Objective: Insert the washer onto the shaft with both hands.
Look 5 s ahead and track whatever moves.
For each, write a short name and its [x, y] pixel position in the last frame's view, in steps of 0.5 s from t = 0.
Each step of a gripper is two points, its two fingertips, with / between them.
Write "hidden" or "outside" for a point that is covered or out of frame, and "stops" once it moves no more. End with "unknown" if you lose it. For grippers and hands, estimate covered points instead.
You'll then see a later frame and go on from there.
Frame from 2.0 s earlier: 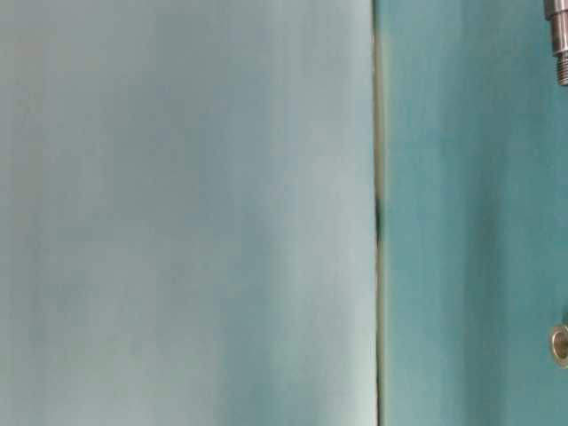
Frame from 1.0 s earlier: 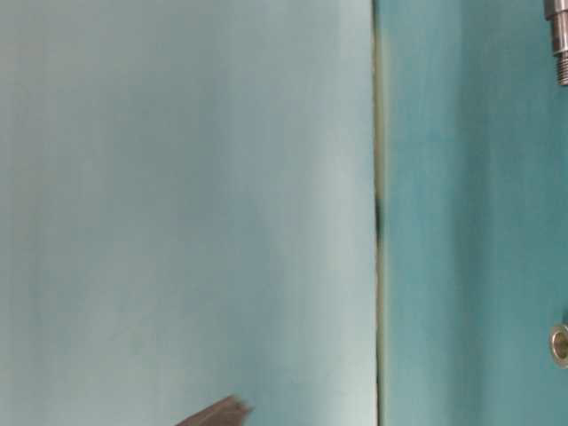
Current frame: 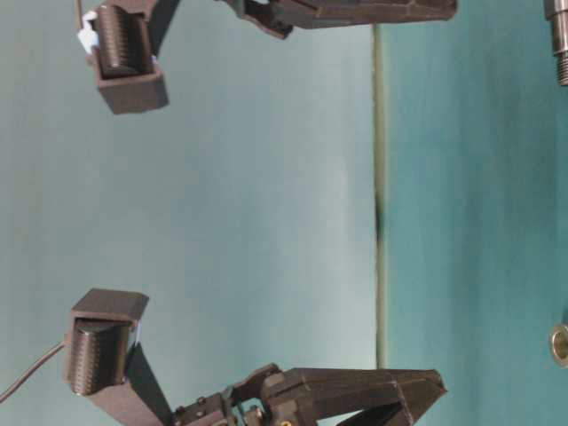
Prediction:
left gripper: [435, 374]/[443, 388] [440, 350]/[448, 364] [455, 335]/[481, 355] [484, 327]/[535, 355] [529, 332]/[566, 358] [536, 331]/[566, 355] [540, 333]/[566, 354] [545, 334]/[566, 352] [545, 334]/[566, 352] [545, 334]/[566, 352] [553, 334]/[566, 348]
right gripper: [455, 11]/[457, 0] [468, 17]/[488, 0] [468, 32]/[520, 0] [487, 33]/[544, 0] [508, 25]/[562, 0] [521, 25]/[566, 0] [529, 24]/[566, 0] [538, 24]/[566, 0] [539, 26]/[566, 0] [539, 28]/[566, 0] [547, 19]/[566, 0]

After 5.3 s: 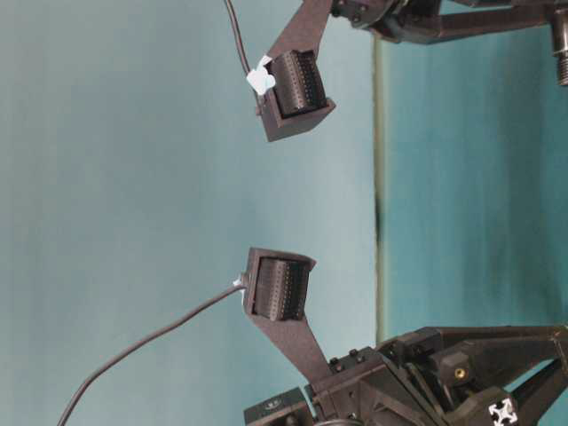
threaded steel shaft: [561, 38] [564, 39] [563, 40] [558, 41] [556, 41] [553, 38] [530, 45] [499, 58] [473, 70] [449, 83] [437, 94]
metal ring washer: [563, 343] [564, 343] [564, 343] [564, 343] [564, 343] [564, 347] [521, 331] [452, 303] [407, 281] [374, 263] [363, 242]
left gripper: [559, 335]/[566, 345] [561, 335]/[566, 344] [562, 335]/[566, 345] [562, 335]/[566, 345] [562, 335]/[566, 345] [562, 341]/[566, 351] [519, 326]/[527, 336] [451, 298]/[462, 307] [406, 276]/[418, 283] [374, 258]/[383, 261] [363, 236]/[371, 237]
right gripper: [553, 13]/[566, 0] [559, 11]/[566, 2] [559, 12]/[566, 3] [553, 14]/[566, 5] [550, 16]/[566, 4] [546, 15]/[563, 2] [525, 20]/[546, 8] [498, 29]/[520, 20] [477, 40]/[499, 36] [460, 52]/[480, 54] [451, 63]/[471, 69]

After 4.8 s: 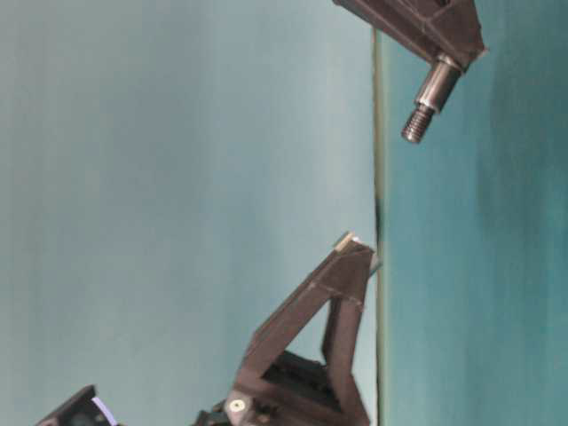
threaded steel shaft: [437, 90] [438, 100] [439, 110] [438, 119] [438, 125] [438, 127] [438, 129] [438, 130] [439, 134] [440, 138] [442, 142]
metal ring washer: [357, 253] [370, 229] [384, 206] [395, 186] [406, 175] [414, 167] [422, 158] [430, 148] [439, 142] [448, 136] [452, 133]
left gripper: [357, 248]/[365, 249] [370, 224]/[378, 223] [384, 199]/[391, 198] [395, 179]/[402, 176] [405, 167]/[412, 163] [414, 158]/[421, 154] [421, 149]/[428, 145] [429, 140]/[435, 136] [437, 131]/[444, 128] [446, 123]/[454, 120] [439, 119]/[450, 118]
right gripper: [451, 59]/[470, 64] [451, 69]/[472, 74] [452, 79]/[473, 85] [450, 88]/[473, 94] [450, 93]/[474, 101] [450, 97]/[473, 104] [449, 100]/[472, 107] [448, 103]/[471, 109] [450, 106]/[473, 112] [452, 108]/[477, 115] [452, 111]/[479, 117]

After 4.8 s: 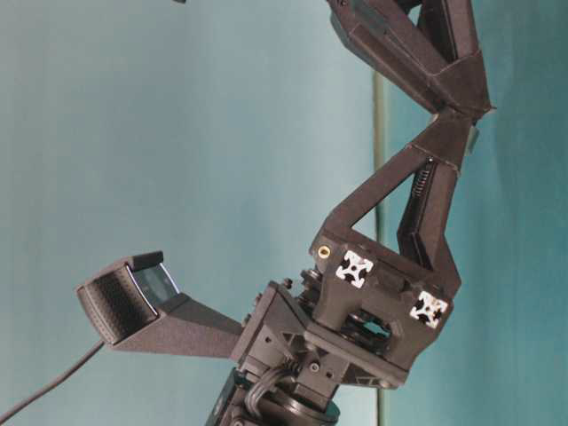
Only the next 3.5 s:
threaded steel shaft: [441, 140] [443, 144] [445, 147] [447, 147] [450, 146] [452, 146] stops
left gripper: [451, 118]/[461, 115] [422, 120]/[432, 122] [382, 146]/[394, 153] [333, 272]/[348, 288] [326, 300]/[335, 317] stops

